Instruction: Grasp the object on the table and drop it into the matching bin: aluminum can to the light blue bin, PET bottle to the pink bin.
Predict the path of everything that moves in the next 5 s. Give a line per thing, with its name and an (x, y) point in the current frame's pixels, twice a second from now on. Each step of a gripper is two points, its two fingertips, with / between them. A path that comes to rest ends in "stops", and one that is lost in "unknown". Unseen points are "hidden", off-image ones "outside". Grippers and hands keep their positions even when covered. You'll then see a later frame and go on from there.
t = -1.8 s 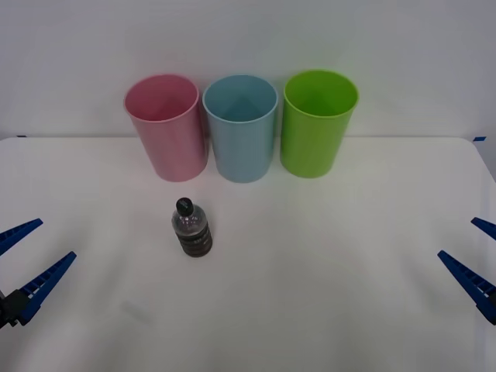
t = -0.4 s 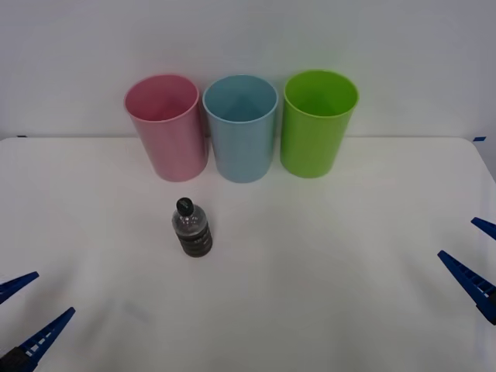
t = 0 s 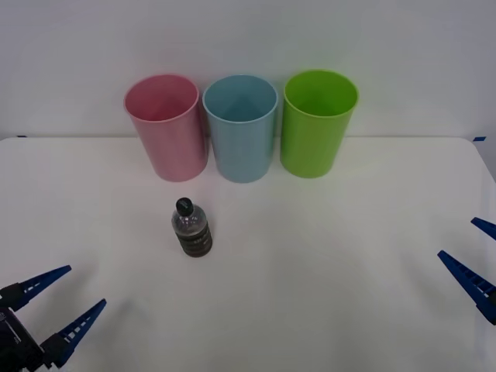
PET bottle with black cap: (192, 229) (192, 229) (192, 229) (192, 229) (193, 227) (194, 226) (194, 226) (192, 225) (176, 219) (132, 209) (87, 175)
robot's left gripper: (103, 302)/(70, 270) (129, 282)/(95, 255) (158, 262)/(123, 239) (183, 246)/(149, 224) (203, 237)/(170, 216) (219, 232)/(185, 212) (222, 230)/(188, 209) (209, 222)/(196, 215) (190, 216)/(183, 211) (149, 205)/(141, 201) (104, 175)/(96, 172)

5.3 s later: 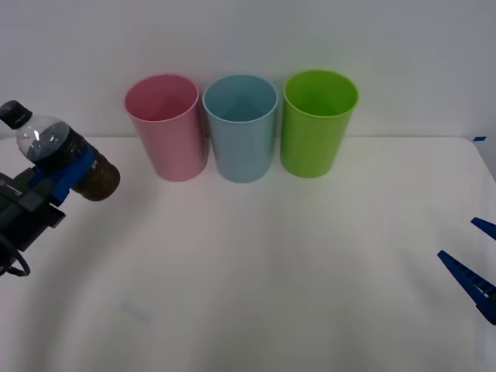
PET bottle with black cap: (64, 154) (49, 94) (75, 56) (113, 40) (142, 55) (162, 109) (175, 135) stops
robot's left gripper: (86, 145)/(78, 142) (67, 82)/(58, 81) (95, 51)/(86, 50) (132, 32)/(123, 30) (155, 36)/(145, 33) (173, 40)/(132, 31) (164, 49)/(124, 41) (130, 73)/(92, 66) (98, 124)/(64, 113) (80, 191)/(52, 172) (78, 237)/(49, 210)

